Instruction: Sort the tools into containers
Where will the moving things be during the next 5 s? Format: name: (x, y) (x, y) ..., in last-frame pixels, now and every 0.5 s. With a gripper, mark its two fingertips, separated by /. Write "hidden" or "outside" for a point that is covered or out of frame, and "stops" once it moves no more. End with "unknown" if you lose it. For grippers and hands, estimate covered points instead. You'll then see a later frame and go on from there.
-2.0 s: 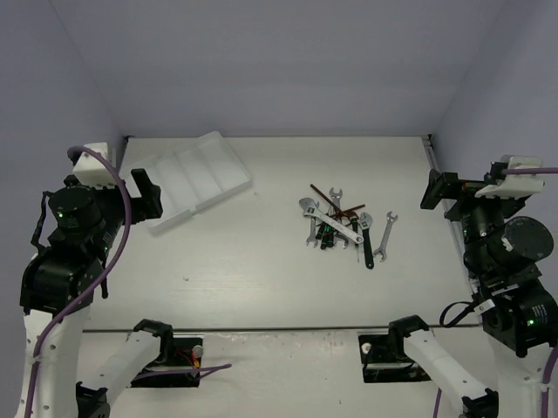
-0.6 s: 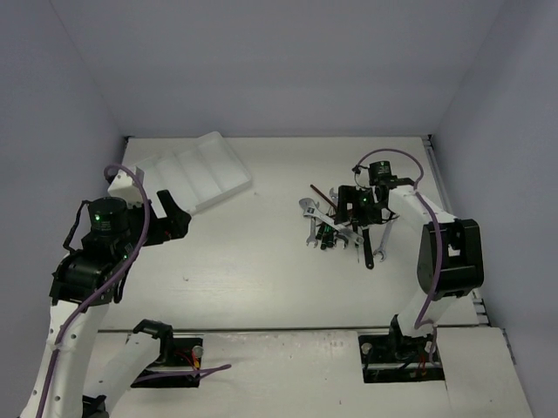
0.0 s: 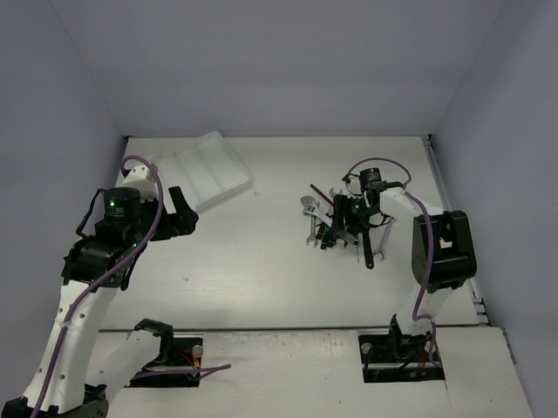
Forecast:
silver adjustable wrench: (328, 220) (323, 224) (326, 220) (323, 217) (323, 217) (322, 218) (318, 206) (315, 193) (312, 187) (309, 184) (306, 187)
robot's left gripper: (167, 220)/(196, 216) (171, 220)/(199, 217) (182, 221)/(208, 216) (236, 212)/(258, 204) (265, 215)/(282, 206) (283, 216)/(297, 207) (283, 208)/(297, 197) (298, 201)/(311, 190) (307, 197)/(320, 184) (315, 183)/(317, 181) (313, 185)/(315, 182)
robot's right gripper: (332, 232)/(343, 233) (329, 238)/(333, 238) (331, 234)/(334, 234) (331, 229)/(332, 229) (330, 228)/(331, 228) (328, 223)/(329, 223) (327, 210)/(328, 211) (323, 199)/(324, 199) (319, 198)/(319, 198) (316, 202)/(316, 202) (316, 203)/(317, 203)

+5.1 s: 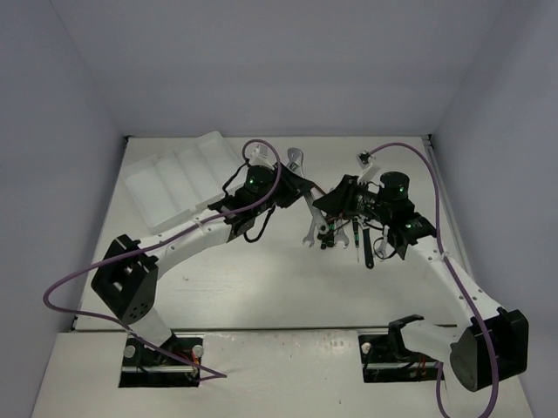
silver adjustable wrench: (306, 188) (271, 189) (233, 191) (159, 191) (154, 186) (155, 191) stops
robot's left gripper: (311, 187)/(314, 185) (304, 205)/(304, 204) (239, 185)/(239, 185) (162, 187)/(162, 187) (154, 186)/(154, 186) (156, 189)/(157, 188) (146, 188)/(151, 185) (143, 168)/(164, 158) (197, 226)/(224, 225) (196, 228)/(223, 228) (218, 224)/(245, 227)
robot's right gripper: (315, 203)/(318, 202) (313, 199)/(320, 198) (319, 203)/(326, 201) (332, 204)/(341, 200) (336, 212)/(346, 208) (339, 210)/(350, 206) (339, 215)/(350, 212) (361, 214)/(373, 216) (363, 233)/(375, 237) (361, 236)/(370, 239) (365, 238)/(368, 239)

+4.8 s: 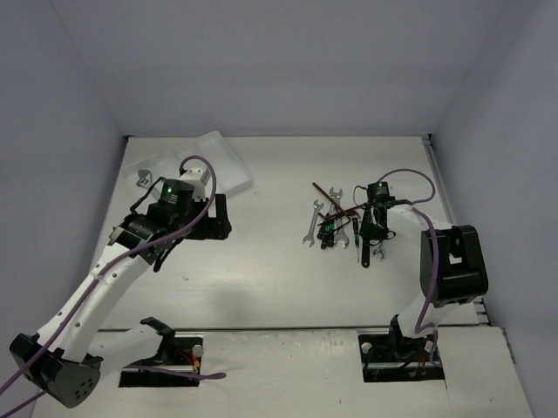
black-handled adjustable wrench: (366, 239) (371, 226) (354, 219) (346, 212) (344, 208) (328, 213) (220, 182) (173, 185) (140, 192) (142, 199) (143, 201)
robot's left gripper: (202, 226)/(229, 227) (245, 226)/(270, 230) (295, 226)/(318, 228) (327, 226)/(347, 229) (342, 230)/(347, 231) (333, 232)/(333, 232) (239, 205)/(239, 205) (162, 199)/(162, 199) (151, 194)/(151, 194) (146, 200)/(157, 193) (196, 172)/(217, 172)
robot's right gripper: (364, 237)/(366, 237) (368, 221)/(371, 222) (352, 214)/(355, 215) (344, 206)/(347, 207) (340, 204)/(342, 205) (335, 197)/(347, 204) (336, 185)/(356, 193) (341, 192)/(361, 198) (348, 200)/(367, 206) (345, 210)/(364, 215) (350, 215)/(365, 219)

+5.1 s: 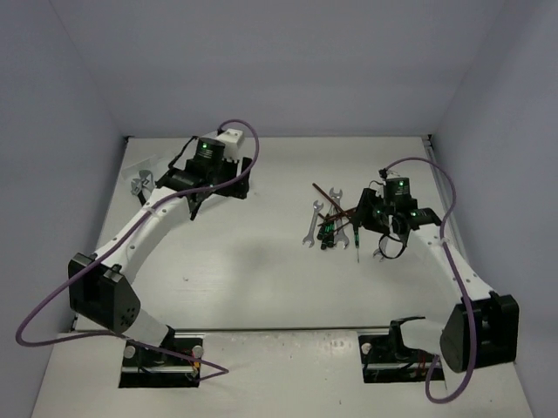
large brown hex key: (333, 203) (333, 203) (333, 203) (334, 206) (336, 210) (322, 221) (313, 213) (305, 202) (263, 189) (198, 175) (176, 181)
thin green-black screwdriver: (357, 239) (357, 239) (357, 239) (358, 239) (364, 241) (370, 244) stops
robot's left gripper: (224, 182)/(244, 186) (215, 222)/(236, 225) (213, 233)/(234, 235) (215, 237)/(236, 237) (244, 209)/(262, 204) (279, 211)/(294, 202) (290, 209)/(303, 197) (300, 201)/(307, 193) (286, 189)/(286, 188) (192, 165)/(192, 165) (177, 183)/(178, 183)
robot's right gripper: (351, 219)/(361, 222) (340, 199)/(353, 200) (333, 209)/(340, 208) (333, 210)/(336, 209) (328, 204)/(330, 204) (319, 219)/(320, 219) (312, 208)/(313, 208) (307, 207)/(308, 207) (301, 209)/(313, 208) (318, 216)/(335, 214) (328, 220)/(346, 219)

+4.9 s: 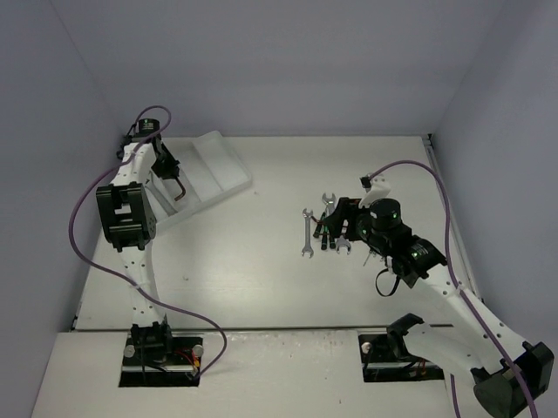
small brown hex key: (337, 235) (337, 235) (337, 235) (337, 235) (337, 235) (338, 231) (337, 228) (278, 180) (182, 180) (173, 185) hidden
robot's left gripper: (178, 178)/(179, 177) (170, 183)/(181, 177) (263, 173)/(275, 180) (311, 222)/(316, 233) (319, 228)/(324, 237) (319, 237)/(320, 239) (318, 237)/(318, 237) (277, 201)/(277, 201) (184, 191)/(184, 191) (178, 188)/(180, 186) (199, 176)/(211, 173)
robot's right gripper: (326, 220)/(344, 218) (330, 225)/(348, 225) (360, 219)/(374, 225) (364, 228)/(378, 235) (365, 234)/(378, 242) (366, 238)/(379, 246) (366, 240)/(380, 248) (368, 238)/(382, 246) (370, 234)/(384, 242) stops

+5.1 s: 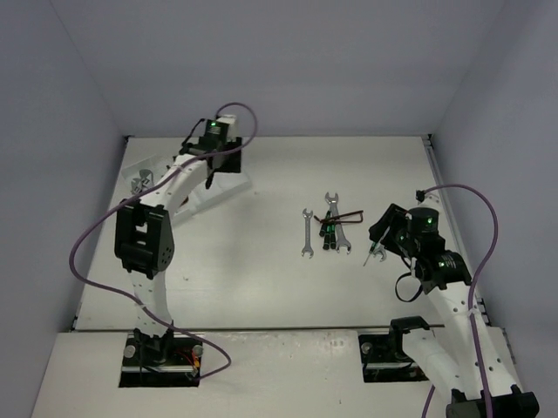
medium brown hex key: (344, 221) (344, 221) (344, 221) (344, 221) (346, 224) (338, 204) (326, 199) (321, 203) (300, 204) (197, 178) (173, 185)
robot's left gripper: (229, 168)/(240, 169) (301, 200)/(310, 207) (255, 187)/(274, 197) (227, 210)/(249, 219) (221, 216)/(244, 225) (243, 210)/(264, 217) (296, 211)/(313, 216) (317, 216)/(323, 218) (304, 216)/(304, 216) (197, 184)/(197, 184) (177, 187)/(178, 187)
robot's right gripper: (371, 229)/(386, 236) (371, 228)/(384, 236) (359, 216)/(368, 227) (347, 216)/(353, 225) (348, 221)/(348, 221) (340, 198)/(340, 198) (327, 194)/(327, 194) (322, 197)/(322, 197) (315, 193)/(328, 201) (334, 194)/(349, 203) (337, 198)/(353, 207)

